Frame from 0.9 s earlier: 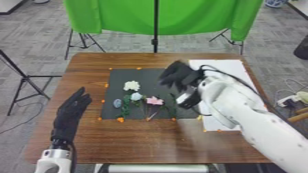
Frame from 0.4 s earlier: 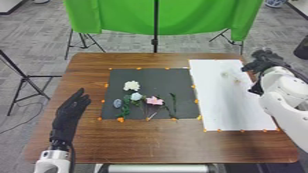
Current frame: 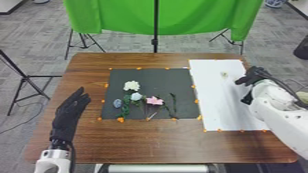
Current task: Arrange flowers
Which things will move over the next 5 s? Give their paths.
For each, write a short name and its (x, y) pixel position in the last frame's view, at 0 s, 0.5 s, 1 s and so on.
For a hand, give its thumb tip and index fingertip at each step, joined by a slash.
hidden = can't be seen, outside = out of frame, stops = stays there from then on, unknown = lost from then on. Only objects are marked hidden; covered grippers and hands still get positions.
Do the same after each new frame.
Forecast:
small peach-pink flower bud: (237, 81) hidden hidden (169, 89) (168, 92) (167, 95) stops
right black-gloved robot hand: (244, 85)/(235, 83) (239, 86)/(236, 83) (235, 79)/(231, 74) (189, 83)/(185, 81) (171, 93)/(168, 90) (183, 89)/(178, 85) (205, 79)/(196, 76) (221, 78)/(212, 76) (227, 79)/(221, 78) (216, 84)/(212, 81) (195, 93)/(193, 89)

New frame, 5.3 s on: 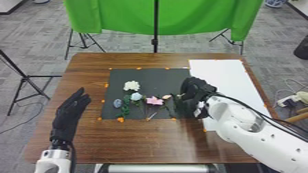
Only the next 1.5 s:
small pale yellow flower: (181, 96) (181, 99) (180, 102) (180, 105)
left black-gloved robot hand: (90, 99)/(83, 88) (91, 97)/(85, 86) (93, 94)/(87, 83) (94, 91)/(90, 80)
right black-gloved robot hand: (182, 99)/(181, 94) (198, 85)/(200, 76) (214, 72)/(220, 58) (230, 58)/(239, 39)

